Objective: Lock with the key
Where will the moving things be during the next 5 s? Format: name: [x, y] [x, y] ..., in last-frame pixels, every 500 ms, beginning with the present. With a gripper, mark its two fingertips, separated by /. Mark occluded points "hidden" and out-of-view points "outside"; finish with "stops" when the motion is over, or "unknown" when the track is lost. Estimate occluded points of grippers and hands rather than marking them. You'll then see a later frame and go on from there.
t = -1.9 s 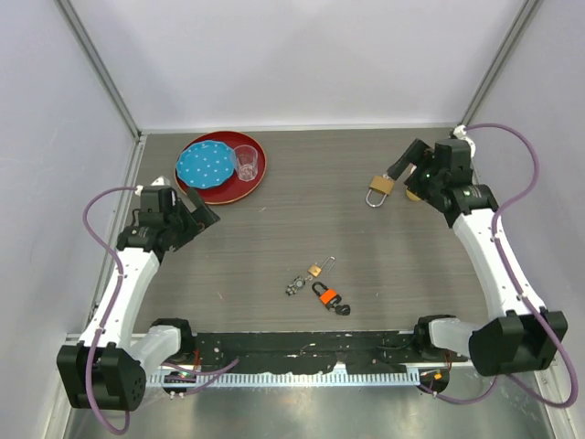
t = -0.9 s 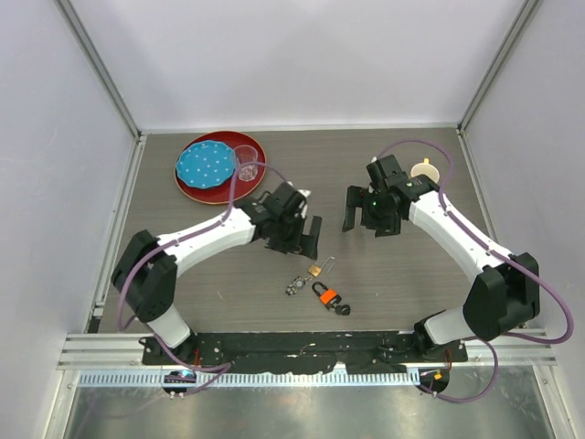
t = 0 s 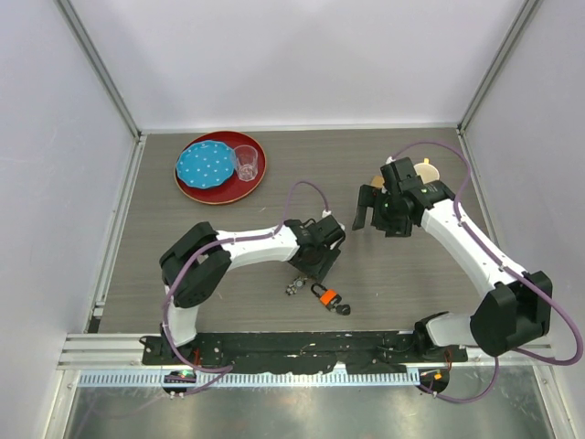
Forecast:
small brass long-shackle padlock: hidden hidden [320, 263] [298, 206] [307, 207] [312, 209] [316, 209] [319, 210] [319, 201] [321, 162] [330, 138]
key with grey figurine keychain: [297, 284] [297, 284] [298, 284] [287, 234] [292, 229] [299, 231] [304, 230] [309, 230] [308, 223] [303, 183] [307, 160]
robot's left gripper: [303, 269]/[319, 279] [308, 265]/[321, 274] [313, 265]/[316, 266] [293, 212]/[298, 214] [301, 210]/[306, 213] [306, 213]/[311, 215] [309, 211]/[314, 213] [304, 208]/[319, 215] [300, 185]/[323, 193] [295, 130]/[316, 138] [298, 102]/[315, 113]
robot's right gripper: [356, 228]/[387, 234] [357, 226]/[388, 233] [355, 221]/[386, 228] [337, 204]/[364, 209] [320, 183]/[340, 183] [316, 190]/[327, 188] [318, 198]/[321, 198] [320, 197]/[320, 197] [321, 190]/[321, 190] [325, 149]/[326, 150] [350, 111]/[350, 112]

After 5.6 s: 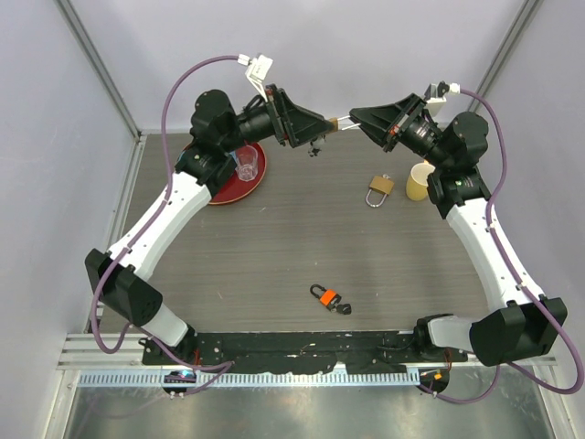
small brass long-shackle padlock: [342, 123] [342, 124] [344, 125] [337, 124] [309, 129] [291, 159] [281, 177] [283, 173] [283, 172] stops
key with grey figurine keychain: [316, 145] [318, 146] [319, 148] [313, 148] [286, 152] [269, 181] [259, 198] [261, 195] [261, 194] [261, 193] [265, 190]
robot's left gripper: [323, 117]/[332, 123] [329, 123]/[333, 126] [335, 127]/[336, 128] [333, 126]/[333, 126] [287, 135]/[287, 134] [270, 178]/[270, 177] [271, 178]/[271, 178] [273, 175]/[273, 175] stops
robot's right gripper: [353, 111]/[353, 112] [353, 112]/[353, 112] [353, 113]/[353, 113] [351, 114]/[349, 130] [341, 142]/[349, 156] [309, 170]/[316, 176] [304, 174]/[309, 176] [296, 166]/[299, 168] stops

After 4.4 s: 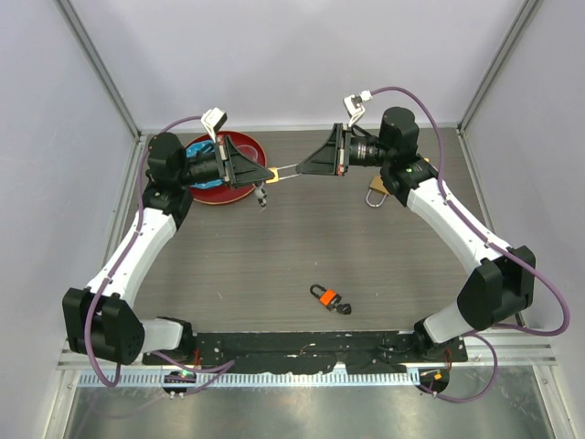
small brass long-shackle padlock: [283, 173] [286, 170] [288, 167] [291, 165] [293, 161] [294, 157] [288, 153] [282, 143] [281, 145] [279, 146] [291, 143]
key with grey figurine keychain: [261, 194] [264, 191] [267, 188] [271, 186] [277, 188] [279, 185] [283, 186] [279, 178] [278, 178] [274, 177] [286, 174]
robot's left gripper: [274, 175]/[274, 174] [276, 175]/[276, 175] [280, 172]/[280, 171] [285, 170]/[285, 170] [289, 173]/[289, 173] [293, 168]/[294, 168] [285, 165]/[286, 164] [282, 153]/[282, 152] [281, 154]/[281, 153] [281, 155]/[281, 154] [269, 140]/[276, 135]
robot's right gripper: [297, 168]/[297, 168] [297, 168]/[297, 168] [297, 166]/[297, 166] [298, 159]/[298, 159] [294, 147]/[294, 148] [287, 149]/[292, 154] [313, 129]/[320, 140] [287, 130]/[292, 139] [278, 131]/[279, 134] [275, 136]/[275, 136] [284, 130]/[284, 130]

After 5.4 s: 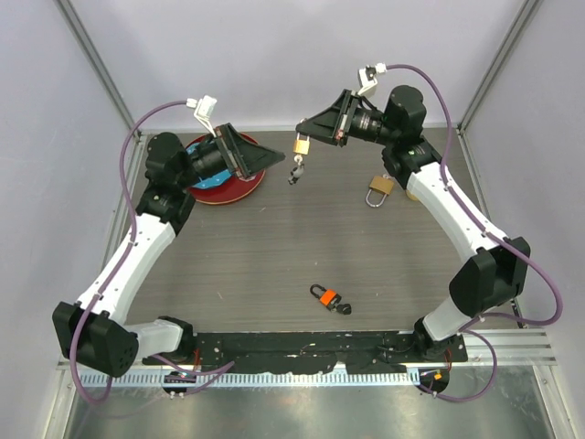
small brass long-shackle padlock: [302, 140] [302, 142] [301, 156] [299, 174] [296, 192] [275, 253] [282, 251] stops
key with grey figurine keychain: [296, 171] [298, 175] [295, 192] [290, 212] [285, 232] [271, 243] [269, 250] [269, 256] [267, 254] stops
robot's left gripper: [274, 152]/[283, 153] [303, 171]/[311, 176] [307, 178]/[308, 179] [304, 206]/[305, 206] [289, 219]/[291, 218] [272, 231]/[275, 229] [270, 241]/[273, 239] [269, 249]/[272, 247] [270, 247]/[275, 244] [259, 240]/[277, 233] [282, 260]/[299, 255]
robot's right gripper: [297, 128]/[298, 128] [298, 129]/[298, 129] [298, 132]/[299, 133] [302, 130]/[302, 130] [292, 184]/[292, 184] [271, 246]/[272, 247] [274, 243]/[280, 245] [276, 240]/[286, 242] [282, 243]/[294, 246] [292, 244]/[304, 247] [316, 232]/[329, 234]

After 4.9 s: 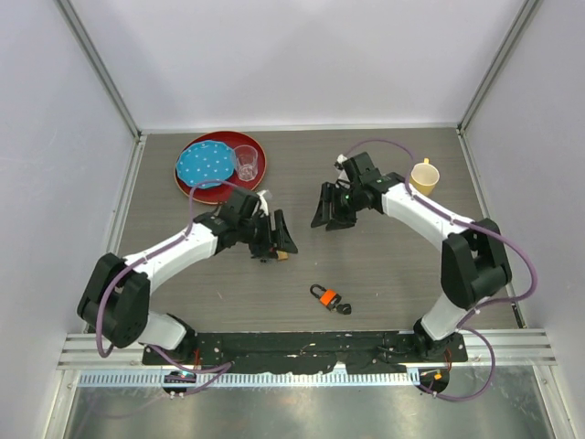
black-headed keys: [343, 309] [343, 309] [338, 314] [335, 317] [335, 317] [328, 315] [313, 306] [309, 304] [309, 304] [309, 304] [307, 299]
robot's left gripper: [278, 255]/[296, 249] [303, 285]/[318, 281] [314, 288]/[324, 284] [333, 260]/[342, 257] [310, 278]/[321, 274] [317, 292]/[325, 289] [325, 272]/[335, 268] [295, 263]/[313, 265] [306, 276]/[326, 286] [312, 286]/[330, 299] [314, 288]/[326, 297]
robot's right gripper: [313, 226]/[327, 229] [332, 273]/[344, 276] [334, 294]/[343, 298] [322, 283]/[330, 288] [327, 277]/[336, 281] [331, 298]/[339, 302] [319, 290]/[327, 294] [335, 270]/[353, 279] [347, 266]/[369, 277] [350, 263]/[373, 275] [352, 258]/[374, 271]

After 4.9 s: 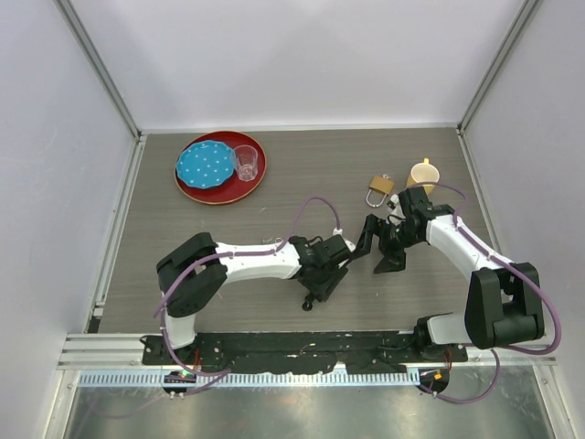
orange and black padlock: hidden hidden [324, 222] [323, 221] [320, 216] [319, 208] [316, 188] [313, 169] [313, 164] [313, 161] [311, 158]
black-headed keys: [308, 303] [305, 287] [307, 245] [302, 240] [303, 236] [301, 228] [298, 211] [295, 194] [296, 190] stops
robot's left gripper: [314, 289]/[326, 297] [307, 271]/[319, 279] [312, 226]/[325, 232] [311, 223]/[324, 228] [309, 220]/[322, 224] [310, 220]/[323, 224] [296, 191]/[315, 193] [299, 164]/[311, 166] [310, 176]/[317, 177] [316, 174]/[319, 174] [309, 171]/[311, 170]
robot's right gripper: [352, 258]/[375, 271] [346, 250]/[366, 263] [325, 207]/[337, 218] [323, 206]/[325, 207] [324, 204]/[326, 206] [320, 206]/[321, 206] [319, 193]/[320, 194] [319, 159]/[320, 160] [318, 150]/[318, 151] [318, 149]/[320, 152] [323, 146]/[326, 150]

